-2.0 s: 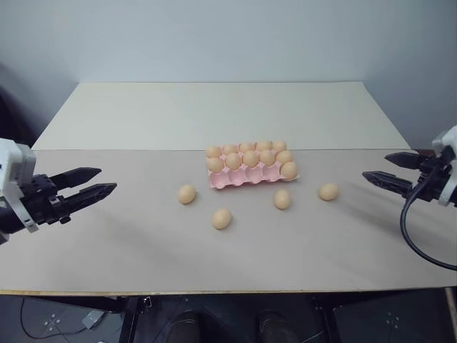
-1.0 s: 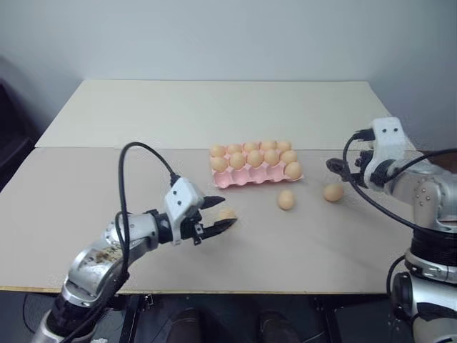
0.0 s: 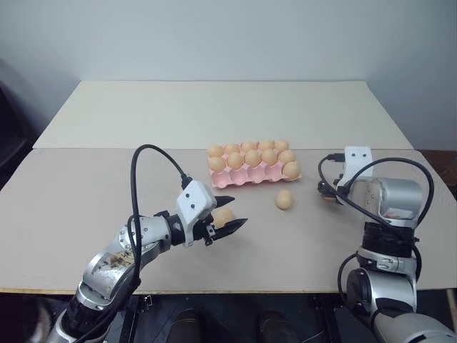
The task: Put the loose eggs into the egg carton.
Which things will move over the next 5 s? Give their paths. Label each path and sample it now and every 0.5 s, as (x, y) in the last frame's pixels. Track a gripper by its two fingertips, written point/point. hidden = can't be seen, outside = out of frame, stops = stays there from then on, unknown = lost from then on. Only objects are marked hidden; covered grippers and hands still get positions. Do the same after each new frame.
brown egg: (331, 192) (333, 185) (275, 161) (273, 170) (278, 171) stops
left gripper: (235, 198)/(248, 219) (230, 195)/(243, 214) (217, 188)/(234, 202) (214, 186)/(231, 199) (206, 184)/(223, 199) (196, 183)/(210, 200) (193, 185)/(205, 202) (204, 195)/(215, 213) (206, 195)/(218, 212) (203, 197)/(216, 214) (200, 200)/(214, 217)
right gripper: (338, 183)/(318, 186) (342, 179)/(323, 180) (283, 156)/(264, 164) (281, 160)/(260, 164) (288, 145)/(261, 154) (367, 154)/(344, 168) (401, 167)/(382, 185) (319, 175)/(291, 186) (300, 182)/(276, 186) (292, 189)/(269, 195) (293, 192)/(276, 199)

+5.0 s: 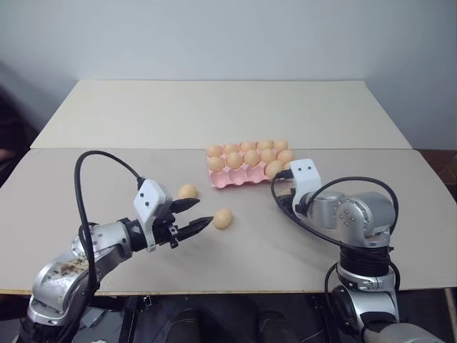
brown egg: (284, 199) (284, 171) (259, 159) (260, 165) (261, 172) stops
brown egg: (224, 218) (224, 218) (224, 218) (224, 218) (224, 218) (224, 218) (224, 218) (224, 218) (224, 218) (224, 218) (229, 192)
left gripper: (200, 200)/(214, 217) (199, 197)/(214, 214) (196, 190)/(211, 205) (191, 189)/(207, 204) (187, 188)/(204, 203) (181, 191)/(196, 207) (193, 193)/(208, 207) (210, 189)/(226, 202) (218, 202)/(235, 212) (218, 210)/(237, 219) (222, 188)/(241, 193)
right gripper: (293, 192)/(276, 199) (293, 169)/(273, 179) (268, 153)/(248, 161) (275, 145)/(254, 156) (281, 136)/(259, 151) (318, 142)/(298, 163) (343, 152)/(325, 175) (361, 161)/(343, 186) (355, 161)/(338, 187) (352, 163)/(335, 189) (345, 164)/(328, 190)

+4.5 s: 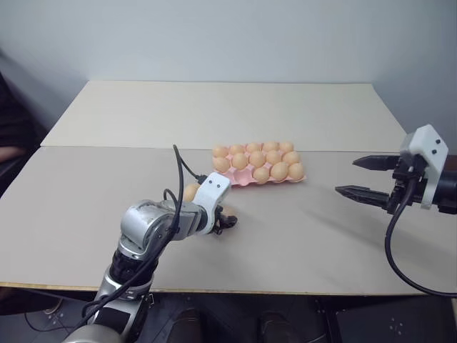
brown egg: (224, 218) (229, 192) (235, 166) (242, 166) (243, 174) stops
left gripper: (218, 210)/(237, 219) (222, 188)/(241, 193) (226, 166)/(244, 166) (233, 165)/(251, 166) (233, 172)/(255, 174) (230, 162)/(259, 166) (175, 167)/(201, 182) (111, 177)/(129, 203) (134, 178)/(153, 199) (184, 174)/(207, 187) (185, 179)/(207, 189)
right gripper: (352, 163)/(335, 189) (345, 164)/(328, 190) (338, 165)/(322, 192) (331, 169)/(316, 195) (331, 168)/(316, 194) (329, 168)/(314, 194) (326, 168)/(311, 194) (324, 167)/(310, 193) (327, 165)/(313, 191) (327, 169)/(313, 196) (330, 169)/(314, 195)

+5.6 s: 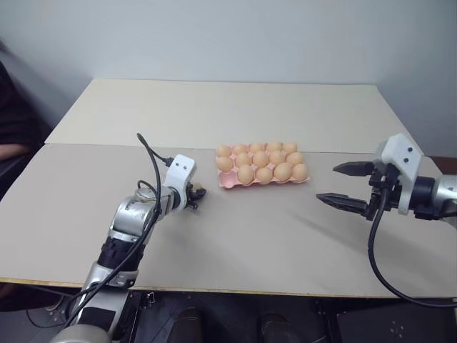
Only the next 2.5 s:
brown egg: (193, 191) (207, 167) (224, 172) (225, 177) stops
left gripper: (186, 186)/(206, 191) (202, 159)/(221, 164) (216, 167)/(237, 170) (211, 164)/(237, 169) (191, 146)/(217, 159) (101, 188)/(122, 204)
right gripper: (333, 169)/(316, 195) (331, 170)/(315, 197) (330, 174)/(314, 199) (330, 174)/(314, 199) (326, 174)/(311, 199) (371, 169)/(355, 190)

